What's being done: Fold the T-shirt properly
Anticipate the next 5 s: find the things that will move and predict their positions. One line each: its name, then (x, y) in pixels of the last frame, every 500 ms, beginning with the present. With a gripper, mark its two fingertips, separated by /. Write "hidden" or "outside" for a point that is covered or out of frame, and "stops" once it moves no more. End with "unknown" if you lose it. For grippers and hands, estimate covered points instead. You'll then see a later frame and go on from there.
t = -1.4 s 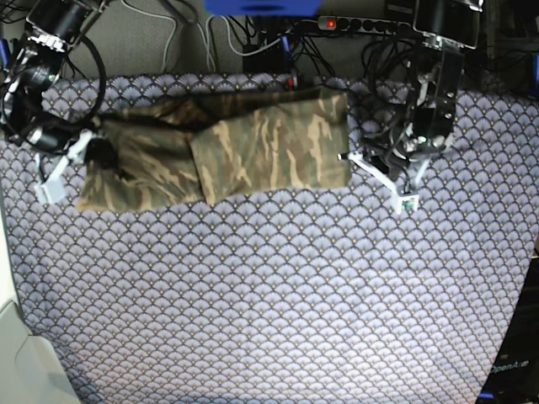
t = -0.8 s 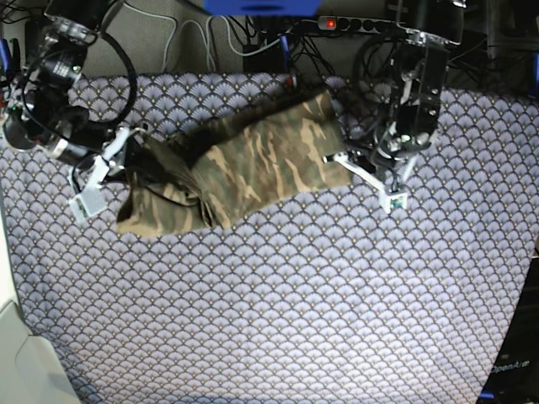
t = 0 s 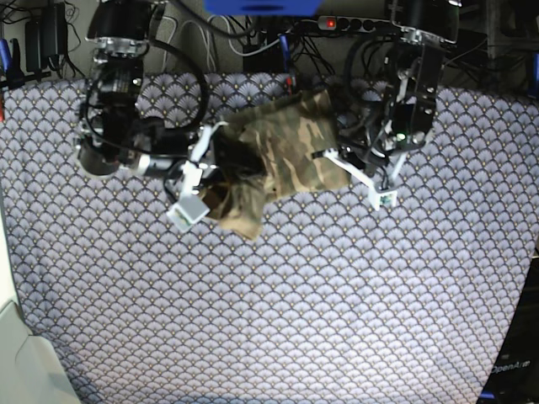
robot's left gripper: (341, 160)/(340, 161) (341, 156)/(341, 156) (342, 156)/(342, 156) (343, 154)/(343, 154) (379, 146)/(378, 146) (430, 126)/(430, 127) (423, 136)/(423, 136) (424, 138)/(424, 138) (416, 133)/(415, 133) (367, 141)/(367, 141) (343, 180)/(342, 180)
robot's right gripper: (256, 170)/(253, 173) (280, 161)/(277, 164) (303, 152)/(293, 161) (337, 135)/(322, 158) (300, 180)/(282, 204) (292, 173)/(275, 192) (335, 153)/(320, 171) (343, 153)/(328, 168) (324, 195)/(315, 208) (182, 195)/(180, 196) (183, 151)/(181, 152)

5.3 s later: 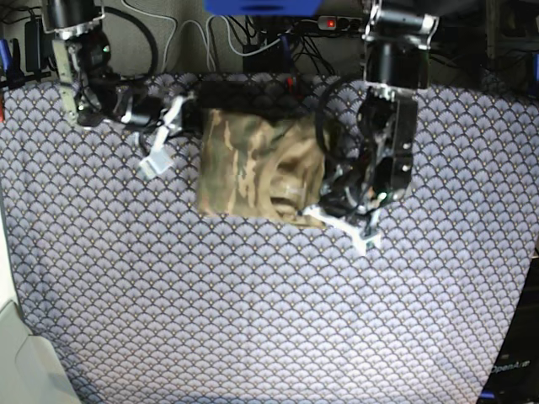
camouflage T-shirt: (265, 167) (269, 166) (273, 165) (273, 173) (280, 175) stops
robot's left gripper: (319, 202)/(319, 202) (371, 262)/(371, 263) (359, 142)/(359, 142) (330, 177)/(330, 177) (325, 228)/(324, 228) (431, 177)/(431, 177) (450, 122)/(450, 123) stops
robot's right gripper: (216, 131)/(214, 132) (222, 101)/(221, 102) (176, 174)/(175, 175) (205, 163)/(204, 164) (221, 122)/(219, 123) (240, 172)/(238, 174) (311, 203)/(310, 206) (320, 206)/(318, 207) (308, 206)/(306, 208) (323, 151)/(322, 153) (313, 141)/(312, 142)

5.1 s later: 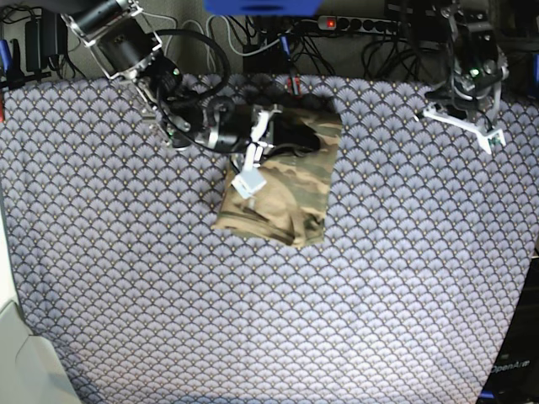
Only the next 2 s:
robot's left gripper: (451, 117)/(451, 117) (454, 112)/(454, 112) (449, 66)/(449, 66) (383, 4)/(383, 4) (379, 23)/(379, 23)
robot's right gripper: (312, 142)/(311, 143) (290, 118)/(288, 121) (176, 69)/(174, 71) (151, 13)/(149, 14) (143, 5)/(141, 5)

